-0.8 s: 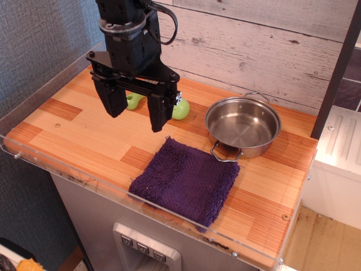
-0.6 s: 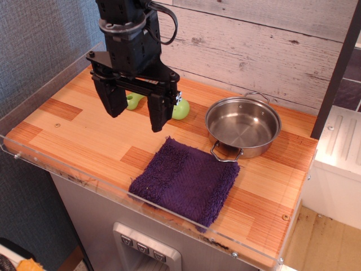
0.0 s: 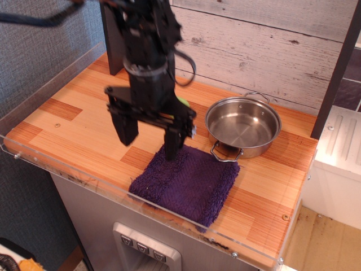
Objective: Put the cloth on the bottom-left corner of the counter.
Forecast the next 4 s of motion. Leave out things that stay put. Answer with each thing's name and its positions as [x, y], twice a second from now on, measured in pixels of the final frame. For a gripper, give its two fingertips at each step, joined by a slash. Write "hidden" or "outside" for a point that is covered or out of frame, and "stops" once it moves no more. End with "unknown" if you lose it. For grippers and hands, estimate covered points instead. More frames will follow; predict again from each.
purple cloth: [185, 182] [182, 181] [169, 174] [156, 168] [143, 161] [101, 145] [89, 138] [84, 137] [83, 138]
black robot gripper: [129, 143]/[171, 159] [141, 159]/[182, 175] [130, 160]/[169, 175] [119, 160]/[156, 175] [108, 161]/[143, 174] [66, 144]/[99, 155] [54, 136]/[85, 147] [46, 109]/[78, 120] [42, 93]/[77, 103]

